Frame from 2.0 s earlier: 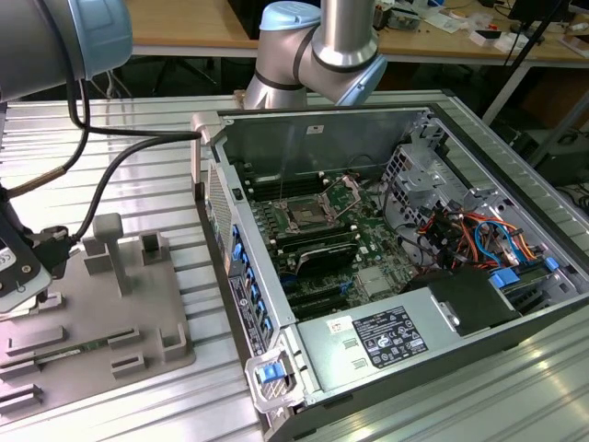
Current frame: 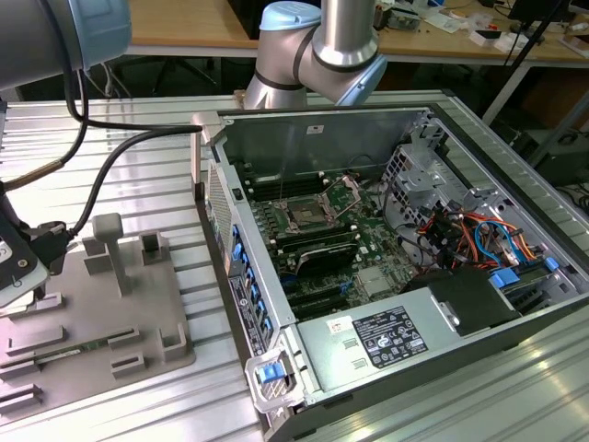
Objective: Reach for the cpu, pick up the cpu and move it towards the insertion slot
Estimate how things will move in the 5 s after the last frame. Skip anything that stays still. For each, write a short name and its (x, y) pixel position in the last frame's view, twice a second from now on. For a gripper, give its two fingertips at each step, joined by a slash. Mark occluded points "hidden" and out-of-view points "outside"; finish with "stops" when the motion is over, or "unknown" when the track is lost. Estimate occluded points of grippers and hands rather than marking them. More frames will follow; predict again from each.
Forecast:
silver square CPU: (6, 298) (6, 298) (6, 297) (5, 296) (5, 296) (4, 294) (3, 293) (2, 291) (1, 289) stops
gripper: (40, 293)/outside (40, 293)/outside (40, 292)/outside (39, 291)/outside (39, 291)/outside (38, 290)/outside (37, 288)/outside (36, 286)/outside (35, 285)/outside stops

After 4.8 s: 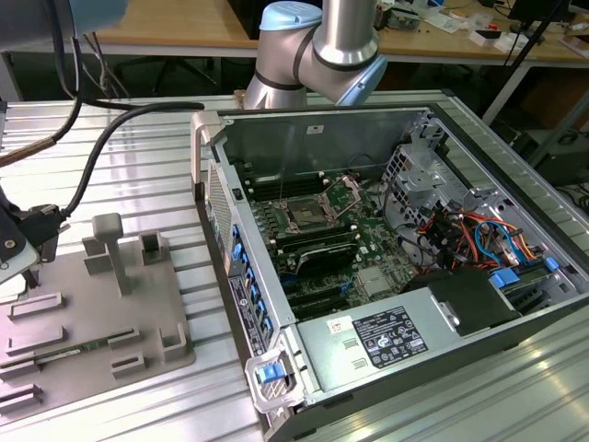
silver square CPU: (0, 286) (0, 285) (0, 283) (0, 282) (0, 280) (0, 279) (0, 278) (0, 276) stops
gripper: (33, 282)/outside (32, 281)/outside (31, 280)/outside (30, 278)/outside (30, 277)/outside (29, 276)/outside (29, 276)/outside (28, 275)/outside (26, 272)/outside stops

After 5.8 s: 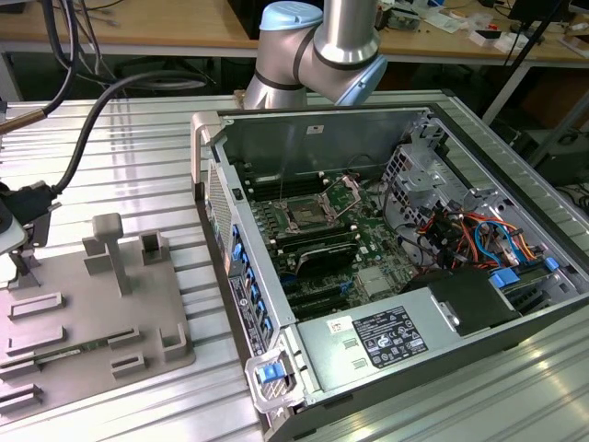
silver square CPU: (0, 272) (0, 270) (0, 268) (0, 264) (0, 261) (0, 256) (0, 254) (0, 252) hidden hidden hidden
gripper: (24, 269)/outside (24, 268)/outside (22, 266)/outside (20, 262)/outside (18, 259)/outside (16, 256)/outside (13, 251)/outside (12, 251)/outside (12, 250)/outside (10, 248)/outside (8, 244)/outside

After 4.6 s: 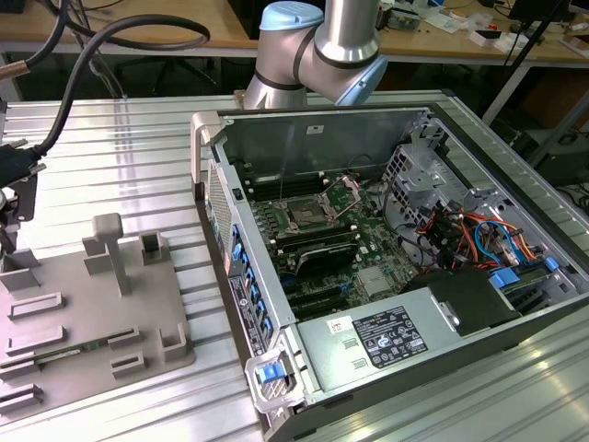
gripper: (10, 247)/outside (8, 244)/outside (6, 242)/outside (4, 238)/outside (1, 234)/outside outside outside outside outside (3, 224)/outside (28, 220)/outside

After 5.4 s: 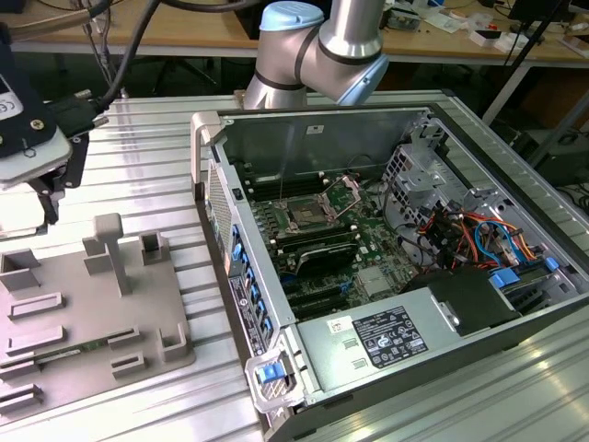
silver square CPU: (15, 216) (27, 214) (37, 212) (43, 209) (48, 206) (62, 204) (74, 202) (86, 201) (92, 200) (98, 199) (105, 198)
gripper: (44, 218)/outside (65, 215)/(6, 223) (69, 212)/(10, 220) (69, 207)/(10, 215) (81, 206)/(23, 213) (94, 204)/(37, 211) (104, 202)/(48, 210) (115, 201)/(60, 208) (125, 200)/(71, 207) (134, 198)/(81, 205) (137, 198)/(84, 205)

